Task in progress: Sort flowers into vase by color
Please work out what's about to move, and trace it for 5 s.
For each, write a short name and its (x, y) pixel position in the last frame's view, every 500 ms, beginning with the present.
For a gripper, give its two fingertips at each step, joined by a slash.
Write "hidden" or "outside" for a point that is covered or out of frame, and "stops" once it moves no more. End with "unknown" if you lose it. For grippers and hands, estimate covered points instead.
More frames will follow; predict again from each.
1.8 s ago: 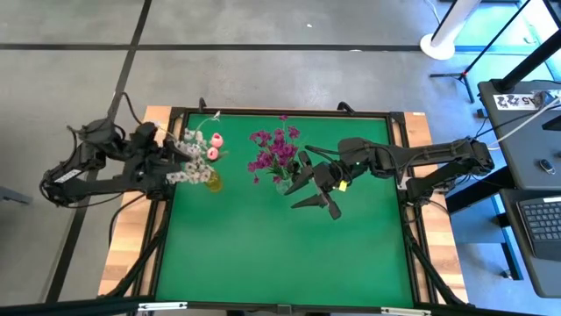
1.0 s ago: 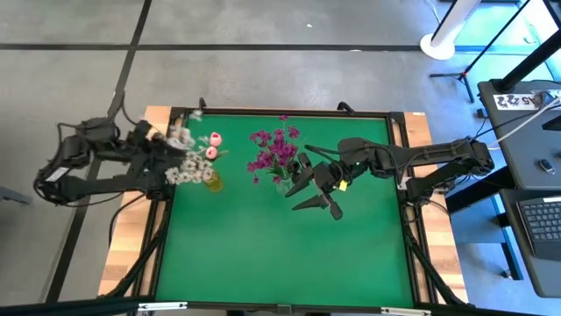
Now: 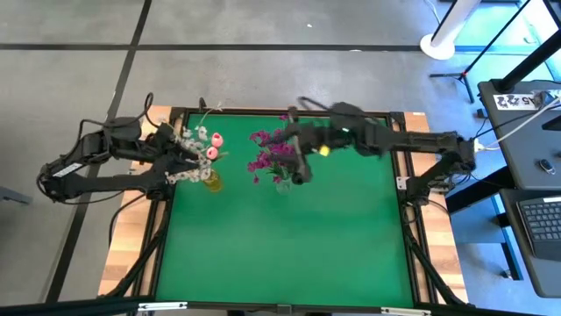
robot's left gripper: (199, 159)/(198, 167) (199, 158)/(198, 166) (200, 158)/(197, 167) (200, 159)/(197, 169) (198, 166)/(192, 175) (194, 175)/(185, 183) (195, 172)/(186, 181) stops
robot's right gripper: (266, 160)/(264, 147) (228, 154)/(226, 141) (213, 151)/(211, 138) (212, 147)/(210, 134) (212, 139)/(211, 126) (212, 139)/(212, 126) (211, 157)/(208, 145) (208, 142)/(208, 129) (210, 142)/(209, 129) (209, 145)/(209, 134) (209, 141)/(209, 140)

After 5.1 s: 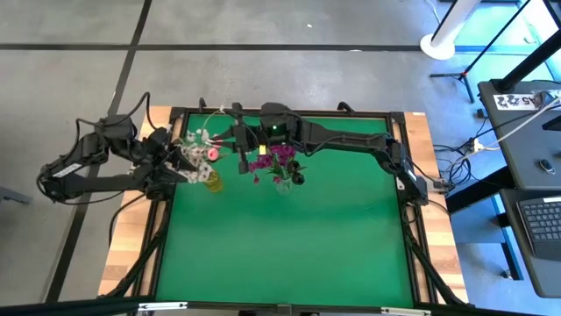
white blossom branch: (193, 155) (183, 153) (176, 150) (168, 148) (163, 146) (167, 147) (169, 147) (171, 148) (174, 149) (174, 147) (180, 147)
pink rose stem: (215, 153) (213, 153) (209, 152) (205, 152) stops
yellow glass vase: (213, 181) (212, 181) (208, 180) (204, 180) stops
robot's left gripper: (195, 171)/(187, 180) (182, 156)/(178, 167) (176, 159)/(175, 169) (165, 159)/(164, 169) (156, 148)/(155, 157) (169, 150)/(168, 160) (170, 148)/(167, 158) (185, 152)/(181, 163) (182, 148)/(177, 161) (181, 143)/(177, 160) (186, 146)/(183, 164)
robot's right gripper: (209, 141)/(209, 140) (210, 140)/(210, 140) (212, 137)/(212, 137) (213, 135)/(213, 135) (212, 135)/(212, 134) (219, 143)/(217, 125) (228, 163)/(224, 145) (226, 188)/(221, 176) (224, 190)/(220, 179) (249, 175)/(246, 163) (257, 169)/(255, 157)

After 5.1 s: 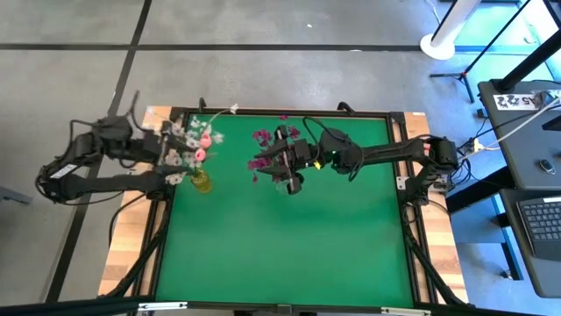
robot's left gripper: (194, 152)/(190, 169) (199, 152)/(196, 168) (197, 152)/(195, 160) (178, 137)/(176, 149) (152, 122)/(150, 132) (170, 99)/(170, 99) (178, 92)/(178, 92) (188, 122)/(188, 122) (206, 145)/(206, 145) (226, 183)/(226, 183) (228, 211)/(228, 211)
robot's right gripper: (257, 168)/(255, 156) (254, 156)/(253, 144) (253, 154)/(252, 142) (252, 157)/(251, 145) (284, 150)/(283, 137) (314, 126)/(317, 115) (323, 116)/(327, 107) (326, 119)/(329, 110) (326, 120)/(329, 110) (325, 121)/(328, 112) (324, 154)/(324, 150)

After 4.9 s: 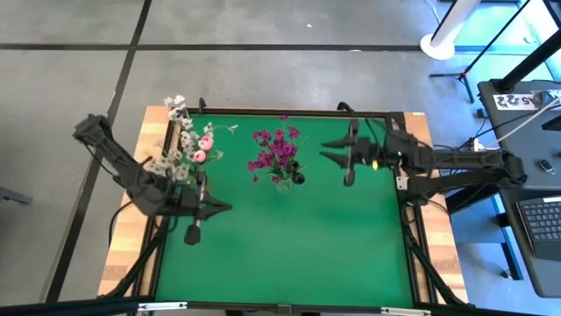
robot's left gripper: (232, 207)/(232, 207) (214, 211)/(214, 211) (211, 204)/(211, 204) (201, 196)/(201, 196) (205, 200)/(205, 200) (205, 200)/(205, 200) (207, 193)/(207, 193) stops
robot's right gripper: (319, 150)/(320, 143) (350, 162)/(350, 162) (349, 171)/(349, 170) (357, 160)/(357, 160) (358, 154)/(358, 154) stops

